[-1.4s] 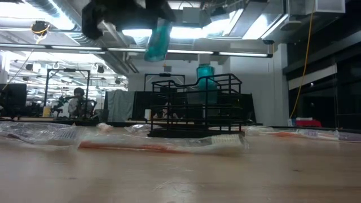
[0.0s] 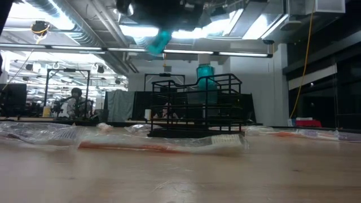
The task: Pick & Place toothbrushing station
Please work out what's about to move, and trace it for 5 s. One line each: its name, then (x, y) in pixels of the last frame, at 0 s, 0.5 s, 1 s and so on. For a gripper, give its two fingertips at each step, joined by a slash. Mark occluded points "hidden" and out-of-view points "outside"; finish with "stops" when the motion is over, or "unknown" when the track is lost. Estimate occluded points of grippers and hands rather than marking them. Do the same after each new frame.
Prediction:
small teal mouthwash bottle: (162, 37) hidden hidden hidden hidden hidden (194, 65) (196, 91) (197, 117) (198, 127) (198, 127)
black robot gripper: (160, 29)/(175, 27) outside outside outside outside outside (186, 43)/(202, 40) (182, 40)/(199, 36) (179, 38)/(197, 33) (164, 14)/(185, 12) outside

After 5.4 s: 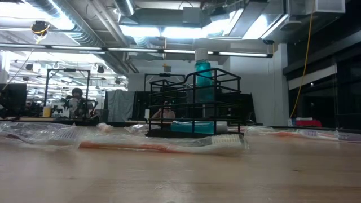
wrapped purple toothbrush: (33, 134) (33, 134) (33, 134) (33, 134) (33, 134) (20, 137) (17, 138) (17, 138) (17, 138) (22, 137) (45, 127)
black robot gripper: outside outside outside (67, 81)/(89, 90) (66, 117)/(89, 120) (53, 138)/(69, 138) (62, 130)/(72, 130) (33, 119)/(65, 121) (20, 129)/(63, 131) (24, 151)/(55, 149) (68, 136)/(73, 135)

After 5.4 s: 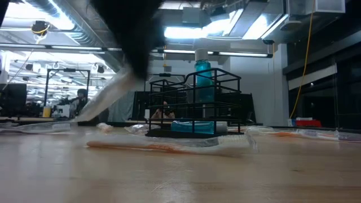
wrapped purple toothbrush: (107, 96) (170, 28) (157, 21) (144, 13) (140, 18) (144, 30) (169, 29) (188, 31) (184, 48) (178, 66) (178, 78)
black robot gripper: (139, 78)/(144, 78) outside outside outside outside outside outside outside (188, 11)/(191, 9) (183, 21)/(185, 18) (179, 34)/(186, 27)

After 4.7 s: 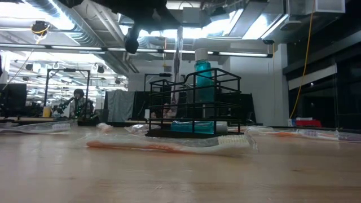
wrapped purple toothbrush: (177, 72) (179, 82) (183, 83) stops
wrapped purple toothbrush: (139, 129) (139, 129) (139, 129) (139, 129) (139, 129) (139, 129) (137, 130) (140, 130) (146, 109) (162, 71) (174, 43)
black robot gripper: (179, 28)/(182, 25) (180, 38)/(188, 28) (182, 39)/(192, 23) (161, 51)/(168, 38) (137, 95)/(149, 87) (125, 120)/(139, 117) (124, 133)/(136, 131) (136, 129)/(140, 127) (152, 91)/(155, 90) (165, 44)/(167, 43) outside

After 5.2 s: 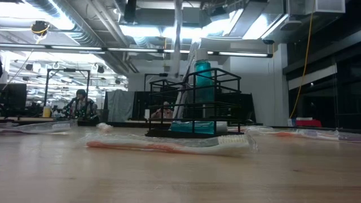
wrapped purple toothbrush: (177, 37) (179, 34) (182, 39) (179, 52) (176, 65) (177, 83) stops
black robot gripper: outside outside outside (183, 5)/(185, 3) (179, 21)/(182, 19) (185, 37)/(187, 33) (126, 56)/(130, 52) (67, 75)/(73, 72) (60, 91)/(65, 89) (67, 105)/(71, 102) (73, 118)/(77, 116)

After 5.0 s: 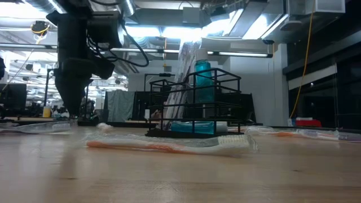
wrapped purple toothbrush: (34, 128) (34, 129) (59, 114) (122, 66) (159, 30) (163, 45) (166, 60) (164, 73) (162, 86) stops
black robot gripper: (73, 118)/(77, 116) (72, 127)/(76, 126) (95, 107)/(99, 105) (146, 49)/(149, 47) outside outside (169, 12)/(172, 8) (163, 21)/(169, 12) (156, 31)/(165, 16) (141, 36)/(149, 18) (109, 55)/(122, 47)

